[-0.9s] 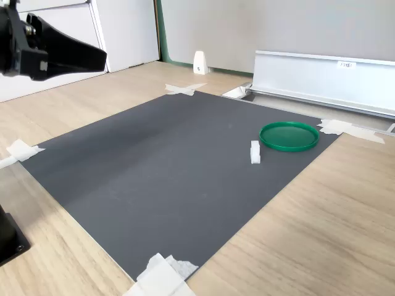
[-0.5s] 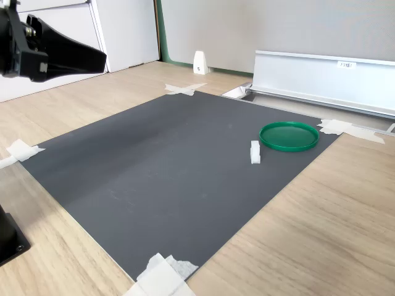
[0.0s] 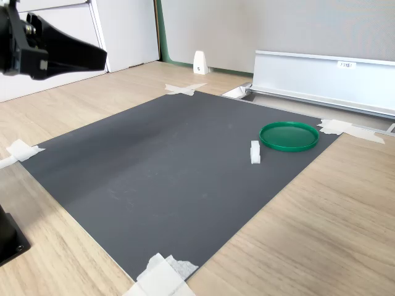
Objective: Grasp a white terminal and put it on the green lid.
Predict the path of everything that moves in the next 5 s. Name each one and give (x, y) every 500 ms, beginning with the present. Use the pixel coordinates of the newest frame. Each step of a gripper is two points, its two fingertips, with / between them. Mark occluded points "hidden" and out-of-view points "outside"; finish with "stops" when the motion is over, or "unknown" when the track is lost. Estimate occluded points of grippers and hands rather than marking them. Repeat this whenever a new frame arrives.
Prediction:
white terminal: (256, 152) (256, 152) (256, 152) (256, 152) (256, 152) (256, 152) (256, 152) (256, 152) (256, 152) (255, 152) (273, 121)
gripper: (99, 57)/(99, 57) (132, 45)/(132, 45) (154, 57)/(154, 57) (161, 54)/(172, 54) (193, 25)/(258, 15) (219, 80)/(281, 72) (231, 125)/(288, 121) (227, 149)/(281, 146) (235, 152)/(285, 150) (242, 155)/(266, 154) (257, 143)/(265, 143)

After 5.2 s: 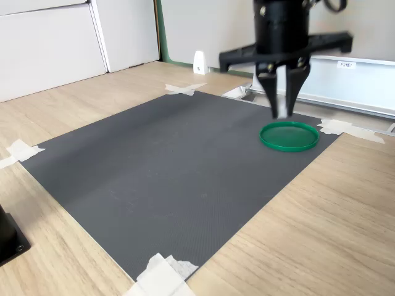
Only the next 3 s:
white terminal: (281, 107) (292, 112) (293, 128) stops
gripper: (275, 114)/(283, 113) (289, 115)/(296, 115) (284, 130)/(300, 130) (258, 99)/(306, 98) outside outside outside

